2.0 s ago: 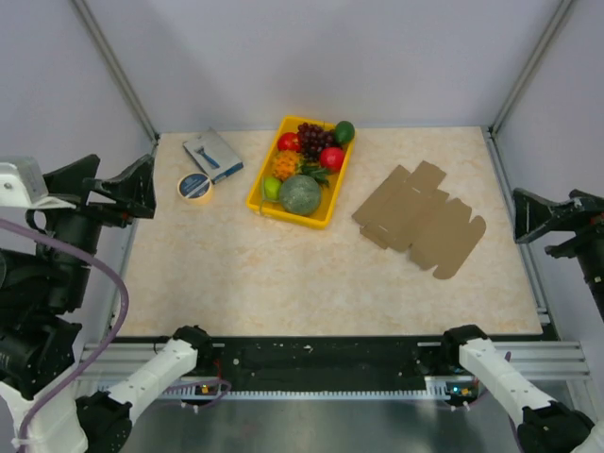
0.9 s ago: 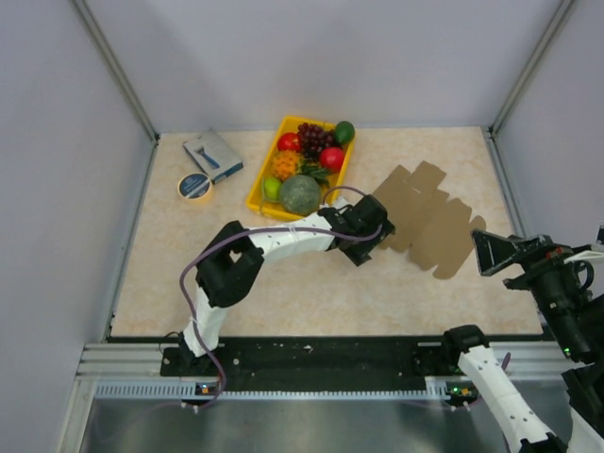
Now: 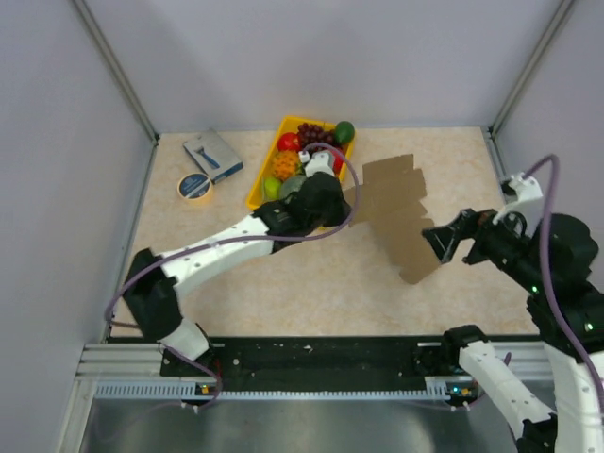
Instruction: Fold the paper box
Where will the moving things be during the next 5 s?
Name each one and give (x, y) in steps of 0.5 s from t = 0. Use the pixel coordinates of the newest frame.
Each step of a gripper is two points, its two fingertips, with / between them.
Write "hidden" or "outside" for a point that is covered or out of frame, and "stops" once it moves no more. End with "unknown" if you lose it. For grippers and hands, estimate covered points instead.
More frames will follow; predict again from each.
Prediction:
brown cardboard box blank: (396, 214) (345, 238) (338, 251) (333, 240) (338, 231) (336, 234) (334, 237) (334, 235) (335, 229) stops
robot's left gripper: (349, 209)/(349, 209) (297, 227)/(297, 227) (293, 238)/(293, 238) (275, 213)/(281, 218) (261, 157)/(283, 169) (321, 181)/(323, 186) (332, 193)/(333, 199) (337, 196)/(337, 196) (250, 168)/(259, 172) (281, 213)/(282, 215) (286, 221)/(286, 225)
robot's right gripper: (424, 227)/(457, 220) (380, 214)/(397, 190) (356, 217)/(362, 188) (352, 203)/(352, 203) (351, 206)/(351, 206) (348, 211)/(348, 211) (345, 210)/(345, 210) (345, 210)/(345, 210) (351, 200)/(351, 200) (357, 195)/(357, 195) (359, 194)/(359, 194)

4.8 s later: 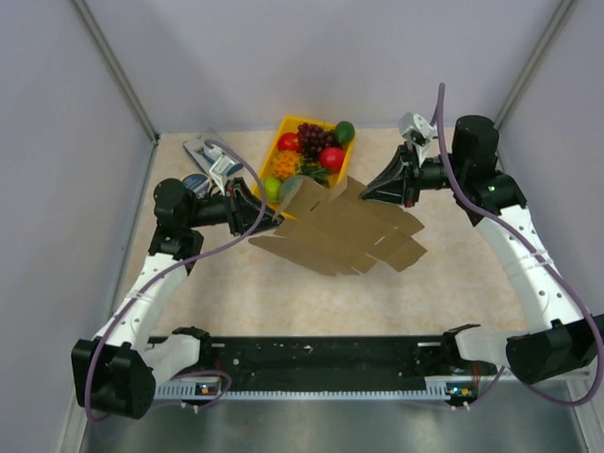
brown cardboard box blank: (338, 227) (339, 233) (343, 233) (355, 234) (354, 250) (345, 270) (346, 284) (346, 291) (342, 286) (342, 287) (339, 292)
robot's left gripper: (284, 218)/(284, 221) (298, 230)/(297, 237) (305, 232)/(305, 232) (286, 221)/(295, 239) (243, 197)/(265, 217) (261, 197)/(279, 202) (286, 202)/(299, 202) (301, 226)/(315, 232) (298, 224)/(314, 231) (308, 223)/(309, 224) (305, 239)/(305, 239)
robot's right gripper: (359, 194)/(359, 194) (359, 194)/(359, 194) (360, 194)/(360, 194) (362, 193)/(362, 193) (364, 201)/(364, 201) (364, 225)/(364, 225) (361, 243)/(361, 243) (355, 241)/(355, 241) (354, 238)/(354, 238) (355, 238)/(355, 238) (350, 245)/(350, 245)

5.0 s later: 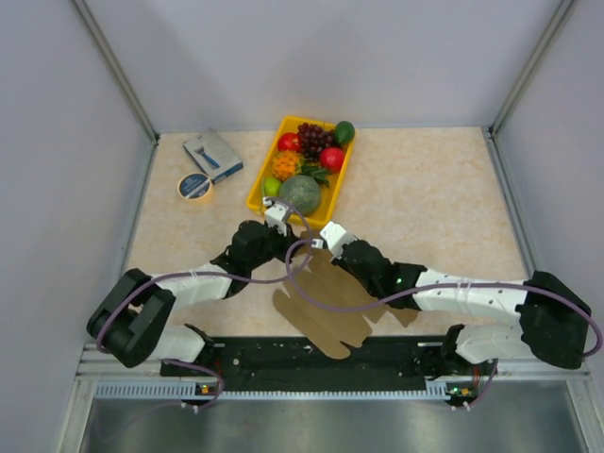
brown cardboard box blank: (339, 293) (336, 289) (338, 283) (345, 272) (349, 266) (350, 264) (356, 268) (364, 274) (371, 279) (368, 263) (367, 259)
robot's left gripper: (305, 240)/(305, 240) (302, 247)/(302, 247) (309, 235)/(309, 235) (303, 230)/(303, 230) (300, 229)/(300, 229) (300, 229)/(300, 229) (301, 229)/(301, 229) (301, 233)/(307, 235) (281, 236)/(293, 239) (286, 244)/(295, 245) (286, 234)/(291, 235)
robot's right gripper: (349, 246)/(349, 246) (345, 249)/(345, 249) (348, 239)/(349, 238) (337, 257)/(370, 241) (369, 221)/(380, 253) (374, 214)/(377, 238) (363, 215)/(364, 231) (361, 229)/(361, 229) (371, 241)/(371, 241) (358, 215)/(358, 215) (358, 226)/(358, 226)

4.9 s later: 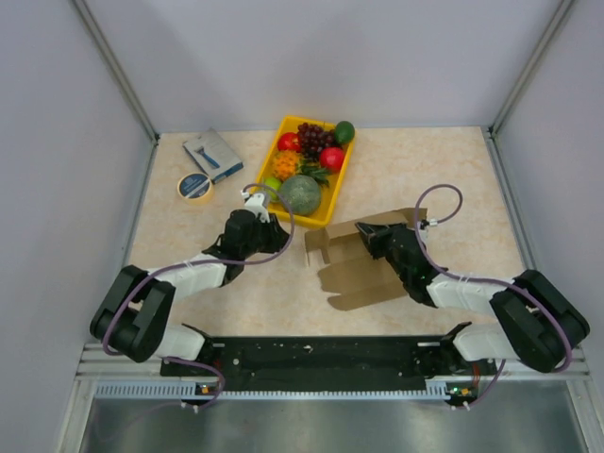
brown cardboard box blank: (366, 259) (369, 261) (376, 266) (382, 271) (384, 273) (386, 275) (388, 272) (381, 272) (376, 275) (377, 277) (374, 280)
robot's left gripper: (284, 236)/(290, 236) (309, 246)/(312, 247) (325, 255)/(328, 258) (329, 256)/(337, 263) (336, 260)/(343, 266) (334, 258)/(347, 265) (336, 252)/(350, 259) (322, 244)/(337, 250) (324, 241)/(335, 245) (327, 245)/(334, 247) (330, 245)/(331, 246)
robot's right gripper: (358, 223)/(358, 223) (357, 229)/(357, 229) (361, 230)/(361, 230) (365, 233)/(365, 233) (371, 241)/(371, 241) (372, 240)/(372, 240) (377, 235)/(377, 235) (364, 235)/(364, 235) (363, 239)/(363, 239) (363, 244)/(363, 244) (364, 246)/(364, 246)

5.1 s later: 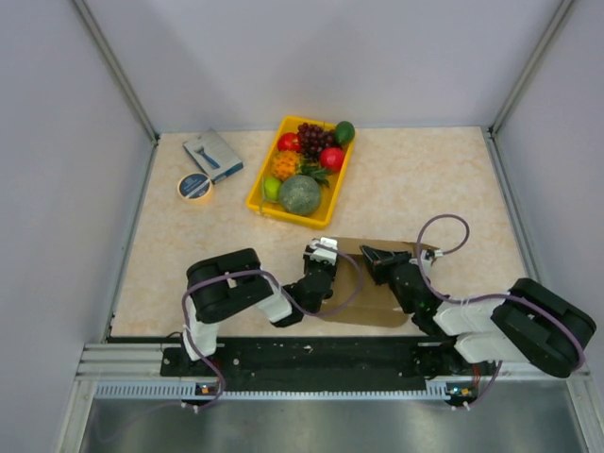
brown cardboard box blank: (372, 280) (372, 283) (373, 281) (369, 281) (364, 280) (361, 279) (363, 281) (360, 282) (358, 284) stops
robot's left gripper: (319, 246)/(332, 249) (317, 248)/(331, 253) (327, 247)/(333, 248) (306, 263)/(332, 275) (298, 232)/(325, 234) (317, 245)/(338, 256) (343, 205)/(362, 215) (338, 229)/(350, 235) (335, 232)/(346, 237) (309, 219)/(333, 228) (308, 254)/(322, 260)
robot's right gripper: (363, 246)/(363, 246) (363, 246)/(363, 246) (364, 245)/(364, 245) (363, 245)/(363, 248) (359, 239)/(373, 254) (396, 246)/(423, 256) (396, 241)/(408, 248) (388, 242)/(398, 249) (384, 241)/(394, 248) stops

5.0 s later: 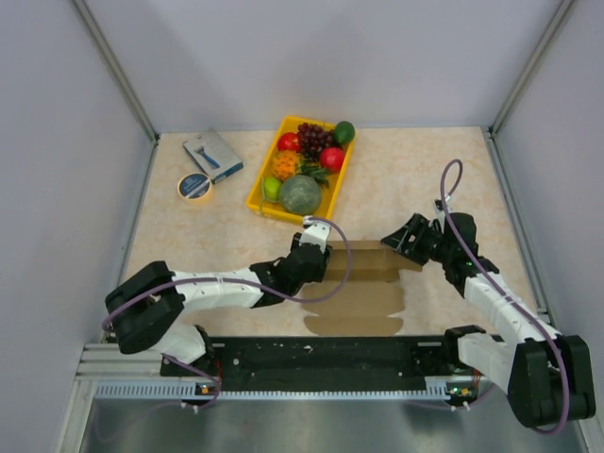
brown cardboard box blank: (358, 287) (356, 289) (352, 287) (334, 259) (327, 248) (327, 246) (327, 243) (326, 233) stops
robot's left gripper: (308, 253)/(324, 260) (314, 253)/(319, 255) (310, 249)/(310, 249) (288, 233)/(288, 233) (282, 225)/(282, 225) (281, 224)/(281, 224) (275, 227)/(275, 227) (268, 219)/(268, 219) stops
robot's right gripper: (382, 240)/(394, 248) (384, 240)/(395, 249) (376, 240)/(387, 249) (376, 229)/(388, 236) (355, 223)/(367, 229) (347, 221)/(348, 222) (339, 216)/(347, 223) (379, 233)/(391, 232) (360, 221)/(370, 221) (360, 221)/(375, 220) (363, 222)/(376, 221)

